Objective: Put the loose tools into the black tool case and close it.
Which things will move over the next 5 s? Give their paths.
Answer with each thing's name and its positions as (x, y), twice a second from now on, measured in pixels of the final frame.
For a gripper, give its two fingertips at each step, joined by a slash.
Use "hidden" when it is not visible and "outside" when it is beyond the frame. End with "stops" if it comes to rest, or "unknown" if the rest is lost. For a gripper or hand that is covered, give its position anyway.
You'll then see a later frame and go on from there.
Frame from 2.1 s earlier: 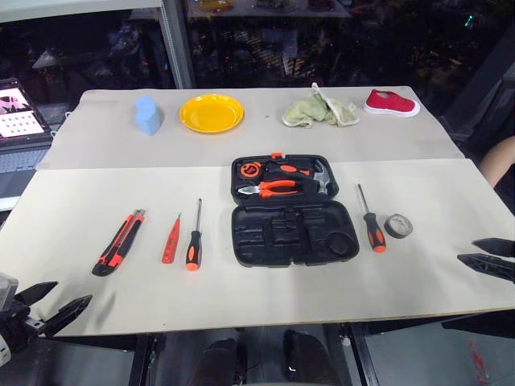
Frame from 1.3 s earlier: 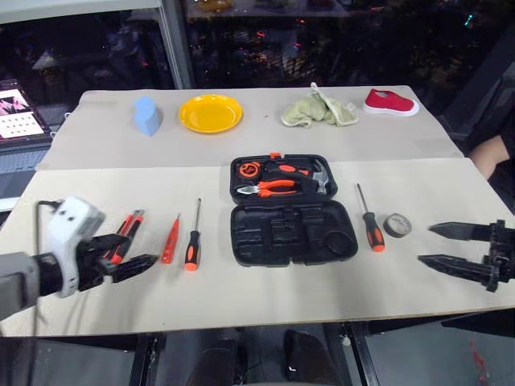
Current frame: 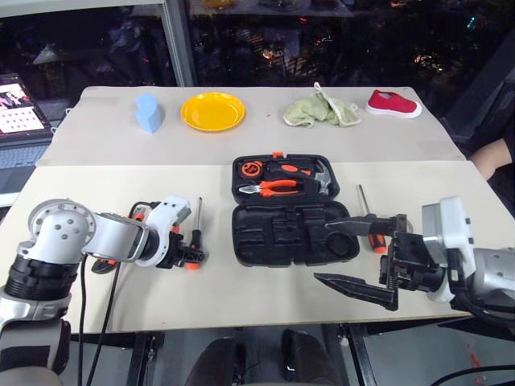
black and orange flathead screwdriver: (196, 239) (231, 219) (258, 196) (282, 203) (287, 211) (287, 212) stops
black and orange Phillips screwdriver: (373, 224) (377, 225) (379, 227) (382, 226) (384, 226) (385, 226) (385, 226) (384, 225) stops
orange and black utility knife: (119, 241) (123, 238) (126, 236) hidden hidden hidden (129, 236) (128, 236) (127, 238) hidden (126, 242)
black tool case: (291, 211) (296, 212) (298, 212) (300, 211) (303, 211) (304, 211) (304, 211) (303, 211) (301, 211) stops
left gripper: (192, 254)/(206, 257) (213, 227)/(220, 235) (234, 199)/(235, 210) (258, 202)/(257, 213) (266, 207)/(263, 219) (278, 197)/(278, 209) (286, 203)/(288, 209) (290, 202)/(292, 206) (294, 188)/(295, 193) (262, 191)/(261, 210) (253, 207)/(251, 243)
right gripper: (324, 225)/(314, 275) (339, 218)/(322, 263) (359, 211)/(335, 250) (371, 213)/(341, 246) (377, 213)/(347, 243) (379, 215)/(349, 243) (382, 218)/(352, 245) (393, 222)/(360, 245) (408, 227)/(371, 244) (440, 252)/(404, 257) (411, 242)/(379, 248)

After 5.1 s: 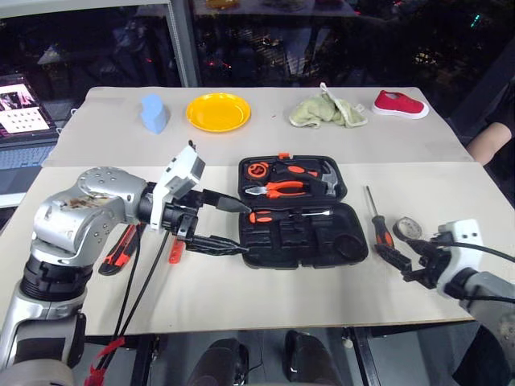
black and orange flathead screwdriver: (285, 216) (281, 215) (279, 214) (279, 215) (279, 215) (277, 214) (278, 214) (275, 214) (273, 214) (276, 214) (278, 213)
black and orange Phillips screwdriver: (380, 225) (374, 222) (364, 192) (341, 191) (312, 219) (308, 219) stops
orange voltage tester pen: (179, 240) (175, 240) (173, 241) (172, 243) (172, 244) (171, 242) (171, 242) (169, 243) (167, 244) (169, 242) (171, 240)
orange and black utility knife: (126, 242) (122, 243) (120, 245) (119, 246) (117, 248) (116, 246) (117, 246) (114, 247) (112, 248) (116, 245) (118, 242)
black tool case: (299, 213) (294, 212) stops
left gripper: (251, 211)/(249, 250) (254, 202)/(253, 241) (252, 197)/(252, 235) (238, 206)/(235, 245) (216, 223)/(210, 264) (218, 218)/(213, 259) (221, 213)/(217, 254) (222, 212)/(217, 253) (213, 211)/(214, 248) (166, 228)/(182, 257) (130, 252)/(152, 270)
right gripper: (405, 240)/(374, 246) (391, 241)/(371, 244) (387, 212)/(375, 218) (368, 200)/(361, 210) (338, 210)/(339, 224) (328, 192)/(328, 219) (310, 203)/(308, 211) (298, 211)/(297, 215) (300, 199)/(298, 205) (305, 184)/(302, 205) (292, 193)/(285, 232)

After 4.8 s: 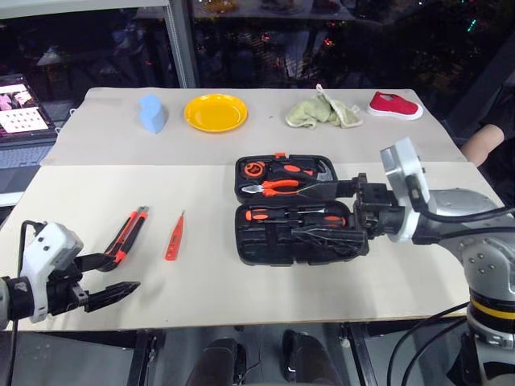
orange voltage tester pen: (175, 238) (166, 243) (166, 242) (174, 243) (172, 235) (173, 231) (174, 231) (182, 212) (275, 226) (278, 229) (272, 226)
orange and black utility knife: (123, 239) (111, 247) (112, 246) (114, 245) (116, 244) (117, 242) (117, 243) (118, 240) hidden (118, 244) (117, 243)
left gripper: (115, 257)/(141, 283) (153, 244)/(170, 249) (162, 240)/(183, 249) (168, 243)/(178, 250) (168, 236)/(174, 242) (170, 233)/(178, 239) (168, 232)/(175, 239) (172, 212)/(177, 220) (262, 221)/(262, 230) (266, 224)/(266, 234) (260, 220)/(260, 234)
right gripper: (296, 191)/(291, 232) (286, 195)/(277, 233) (284, 196)/(269, 231) (284, 195)/(267, 230) (292, 197)/(275, 232) (296, 199)/(277, 234) (296, 202)/(276, 235) (307, 208)/(286, 240) (332, 214)/(307, 243) (338, 209)/(311, 235) (336, 202)/(307, 227)

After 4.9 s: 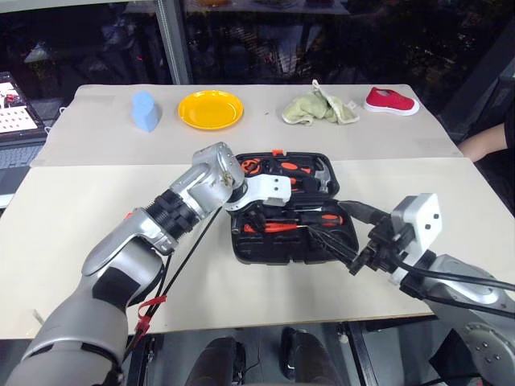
orange voltage tester pen: (274, 228) (265, 218) (267, 219) (266, 219) (270, 222) (266, 222) (262, 223) stops
left gripper: (262, 222)/(262, 232) (252, 214)/(251, 238) (257, 208)/(259, 228) (264, 211)/(266, 231) (267, 217)/(268, 227) (263, 219)/(263, 227) (259, 219)/(258, 227) (261, 212)/(259, 225) (265, 203)/(262, 223) (266, 192)/(264, 215) (265, 204)/(265, 217)

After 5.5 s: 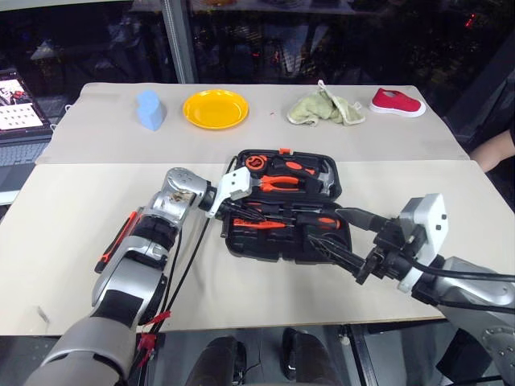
orange and black utility knife: (121, 240) (122, 240) (122, 240) (121, 241) (121, 242) (115, 244) (122, 240) (119, 237) (190, 196) (250, 230) (267, 237)
left gripper: (264, 216)/(266, 220) (262, 215)/(264, 219) (266, 208)/(267, 212) (266, 214)/(267, 219) (263, 221)/(263, 225) (247, 219)/(248, 224) (127, 228)/(148, 243) (108, 237)/(125, 246) (180, 196)/(187, 210) (236, 221)/(232, 241) (249, 231)/(246, 245)
right gripper: (335, 211)/(307, 236) (335, 210)/(308, 236) (336, 212)/(309, 237) (336, 212)/(309, 237) (336, 211)/(309, 236) (332, 209)/(305, 236) (296, 214)/(284, 251) (287, 217)/(276, 255) (303, 218)/(290, 253) (329, 227)/(309, 257) (333, 230)/(309, 258)

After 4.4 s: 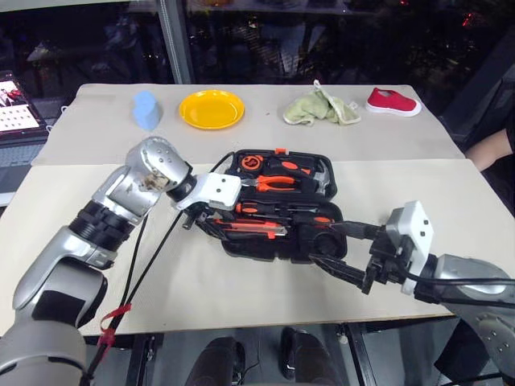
black and orange flathead screwdriver: (271, 209) (272, 209) (270, 209) (271, 209) (272, 210) (272, 210) (272, 210) (274, 211) (278, 211) (280, 210) (282, 211)
black and orange Phillips screwdriver: (299, 220) (300, 220) (299, 220) (299, 220) (300, 220) (300, 220) (300, 220) (303, 221) (305, 222) (306, 221) (309, 222)
orange voltage tester pen: (258, 224) (260, 224) (258, 224) (259, 224) (260, 224) (260, 224) (260, 224) (262, 225) (265, 225) (266, 225) (269, 226)
orange and black utility knife: (245, 229) (266, 236) (267, 244) (267, 244) (267, 244) (267, 244) (266, 244) (269, 244) (273, 244) (274, 245) (277, 246)
black tool case: (282, 207) (284, 207) (283, 207) (284, 207) (285, 207) (284, 207) (284, 207) (287, 208) (289, 209) (291, 208) (294, 208)
left gripper: (233, 219)/(229, 240) (249, 230)/(246, 243) (249, 237)/(247, 252) (248, 234)/(246, 244) (247, 231)/(245, 236) (248, 234)/(247, 238) (251, 236)/(250, 240) (255, 237)/(254, 241) (258, 242)/(256, 246) (260, 235)/(258, 239) (265, 235)/(263, 239)

